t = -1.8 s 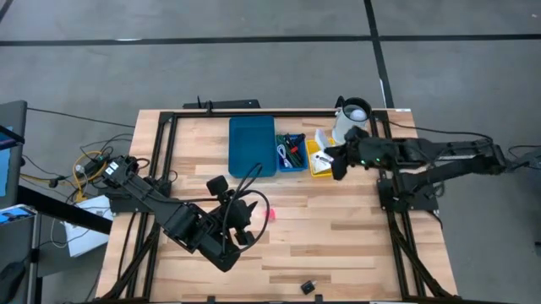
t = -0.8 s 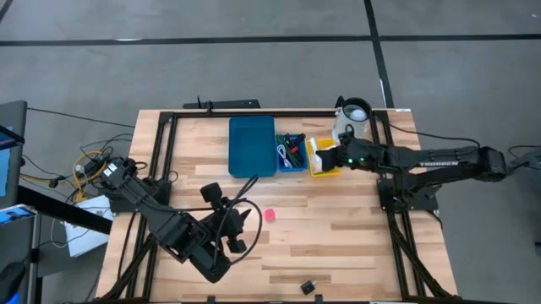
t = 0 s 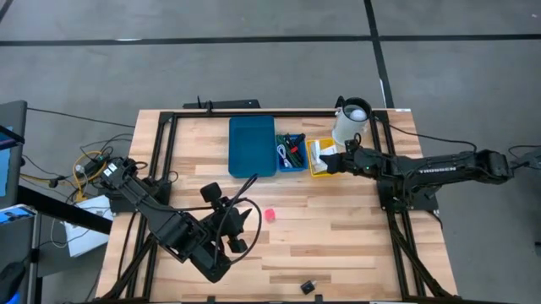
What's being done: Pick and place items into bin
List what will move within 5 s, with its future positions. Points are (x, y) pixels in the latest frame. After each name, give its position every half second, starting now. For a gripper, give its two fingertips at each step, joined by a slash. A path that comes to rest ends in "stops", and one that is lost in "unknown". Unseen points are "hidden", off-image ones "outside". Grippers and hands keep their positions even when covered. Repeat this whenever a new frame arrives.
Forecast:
robot's left gripper: (246, 199)/(251, 208) (246, 193)/(251, 202) (223, 162)/(230, 170) (210, 148)/(215, 156) (210, 143)/(216, 151) (212, 150)/(217, 159) stops
robot's right gripper: (320, 156)/(321, 156) (320, 156)/(324, 154) (323, 186)/(323, 179) (328, 221)/(325, 213) (322, 246)/(319, 238) (313, 270)/(309, 260) (313, 288)/(306, 273) (312, 289)/(305, 274) (315, 295)/(308, 280) (311, 296)/(304, 281) (311, 295)/(304, 281)

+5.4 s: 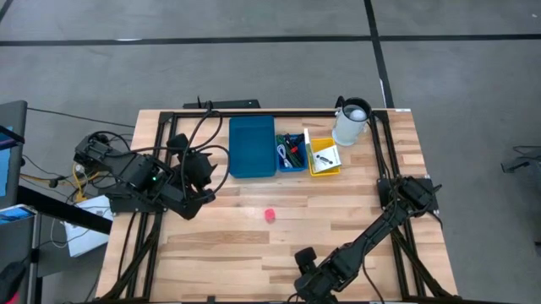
robot's left gripper: (212, 155)/(217, 164) (212, 156)/(217, 165) (212, 156)/(217, 165) (212, 156)/(217, 165) (212, 156)/(217, 165) (212, 156)/(216, 165) (212, 156)/(216, 165) (212, 156)/(216, 165) (212, 156)/(216, 165) (213, 149)/(217, 158) (241, 182)/(243, 191)
robot's right gripper: (310, 294)/(303, 280) (311, 292)/(304, 277) (309, 295)/(302, 280) (306, 289)/(303, 280) (292, 265)/(288, 256) (269, 205)/(266, 197) (259, 162)/(258, 153) (253, 160)/(252, 149) (276, 166)/(276, 156) (295, 197)/(295, 186) (291, 212)/(292, 201)

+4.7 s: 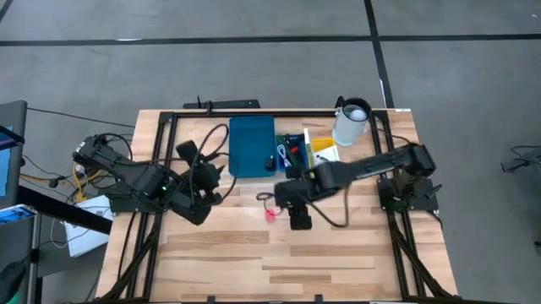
robot's left gripper: (219, 155)/(224, 163) (251, 190)/(252, 199) (254, 195)/(255, 203) (265, 207)/(266, 214) (261, 207)/(263, 215) (259, 213)/(261, 220) (263, 216)/(264, 227) (261, 211)/(264, 222) (264, 210)/(267, 222) stops
robot's right gripper: (289, 207)/(288, 196) (294, 206)/(297, 196) (300, 214)/(304, 205) (299, 210)/(303, 201) (298, 209)/(302, 200) (298, 211)/(302, 201) stops

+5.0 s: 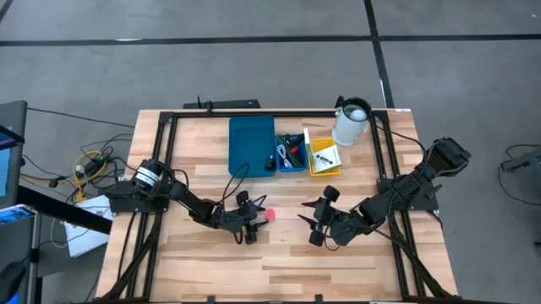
pink charger plug: (270, 215) (270, 215) (270, 214) (270, 211) (270, 209) (270, 206) (262, 181) (250, 156) (250, 151) (253, 154) (253, 155)
robot's left gripper: (265, 208)/(268, 220) (268, 208)/(271, 220) (270, 207)/(272, 218) (270, 207)/(272, 216) (270, 207)/(272, 214) (272, 204)/(274, 211) (263, 180)/(267, 187) (248, 151)/(253, 158) (248, 150)/(253, 157) (251, 152)/(256, 160) (251, 153)/(256, 161)

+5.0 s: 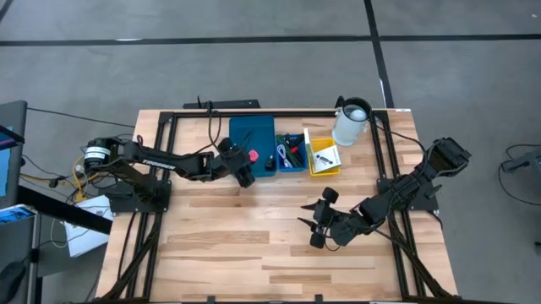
pink charger plug: (253, 155) (251, 162) (250, 168) stops
robot's left gripper: (251, 153)/(256, 161) (249, 149)/(257, 161) (232, 163)/(237, 179) (211, 173)/(210, 191) (210, 188)/(206, 205) (210, 191)/(205, 207) (210, 190)/(207, 206) (211, 191)/(207, 207) (212, 202)/(207, 217) stops
robot's right gripper: (298, 218)/(301, 208) (299, 217)/(302, 207) (296, 227)/(296, 217) (305, 220)/(305, 208) (383, 222)/(372, 211) (416, 183)/(404, 173) (396, 226)/(384, 218) (369, 234)/(360, 226) (361, 231)/(353, 223) stops

